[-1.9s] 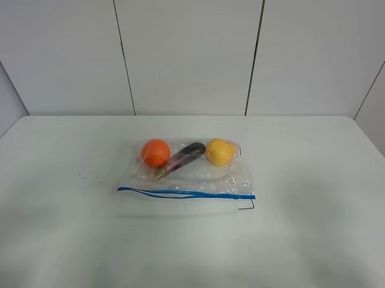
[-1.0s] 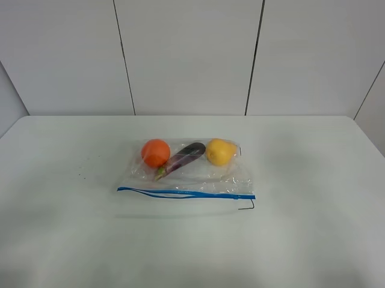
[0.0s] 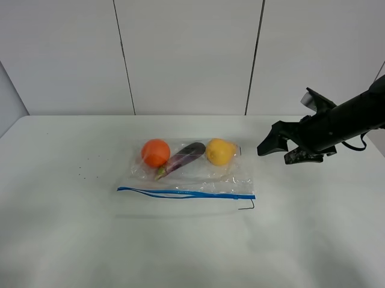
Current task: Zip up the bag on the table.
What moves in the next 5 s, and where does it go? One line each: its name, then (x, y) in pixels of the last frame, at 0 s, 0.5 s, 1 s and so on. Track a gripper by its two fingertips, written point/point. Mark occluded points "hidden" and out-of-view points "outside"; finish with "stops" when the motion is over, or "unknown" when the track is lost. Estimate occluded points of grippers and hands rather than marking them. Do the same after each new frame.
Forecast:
clear zip bag with blue seal, holding produce: (186, 169) (186, 169) (186, 169) (186, 169) (185, 168) (184, 168) (184, 163) (185, 153) (185, 142) stops
right gripper: (258, 154)/(286, 163) (249, 164)/(271, 174) (239, 174)/(256, 185) (235, 180)/(247, 189) (236, 184)/(242, 190) (236, 187)/(239, 191) (235, 180)/(237, 185) (234, 164)/(235, 169) (233, 145)/(234, 149) (222, 138)/(224, 142) (221, 134)/(223, 139)

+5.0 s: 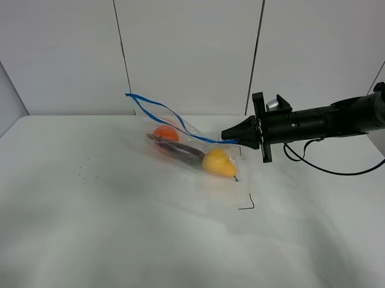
left gripper: outside outside outside (83, 48)/(98, 97) (180, 93)/(183, 139) (200, 114)/(204, 149) (220, 136)/(225, 158) (222, 143)/(223, 148) stops

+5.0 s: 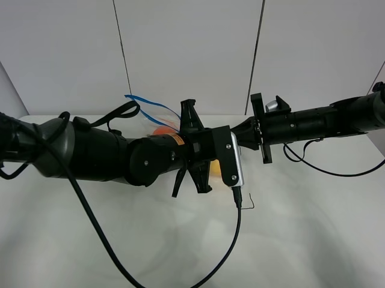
left gripper: (223, 143)/(223, 146) (221, 142)/(222, 145) (212, 135)/(212, 138) (183, 120)/(183, 123) (158, 109)/(159, 112) (136, 104)/(136, 107) (126, 102)/(126, 105) (123, 101)/(123, 104) (119, 102)/(120, 105) (110, 105)/(116, 113) (101, 110)/(108, 121)
right gripper: (221, 136)/(223, 141) (221, 135)/(222, 141) (221, 133)/(222, 138) (219, 129)/(220, 134) (219, 128)/(220, 133) (219, 129)/(220, 134) (219, 130)/(220, 135) (220, 131)/(220, 136) (220, 134)/(221, 139) stops

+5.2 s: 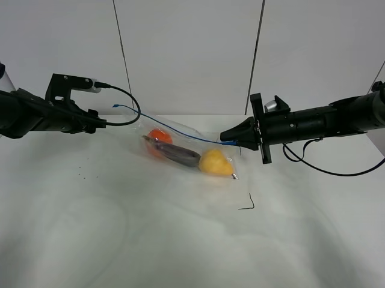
clear zip bag with blue seal, holding produce: (179, 145) (179, 145) (179, 145) (179, 145) (179, 145) (179, 145) (179, 145) (178, 148) (172, 161) (167, 175) (164, 190)
left gripper: (97, 113)/(105, 125) (103, 128)/(105, 145) (82, 158)/(53, 161) (75, 164)/(41, 169) (53, 181)/(20, 186) (31, 201)/(0, 205) outside outside outside outside outside
right gripper: (220, 135)/(221, 140) (220, 135)/(221, 140) (220, 135)/(221, 140) (220, 135)/(221, 140) (220, 135)/(221, 140) (220, 135)/(221, 140) (220, 135)/(221, 140) (221, 136)/(225, 143) (225, 140)/(243, 158) (244, 140)/(274, 157) (283, 136)/(320, 136)

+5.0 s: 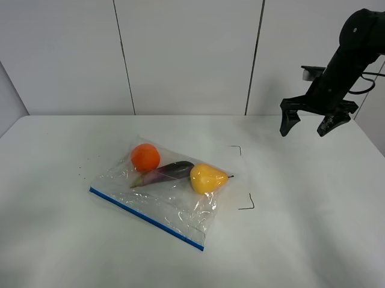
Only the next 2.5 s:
right gripper: (283, 136)/(320, 136) (297, 137)/(339, 136) (327, 169)/(368, 168) (351, 215)/(384, 215) outside outside

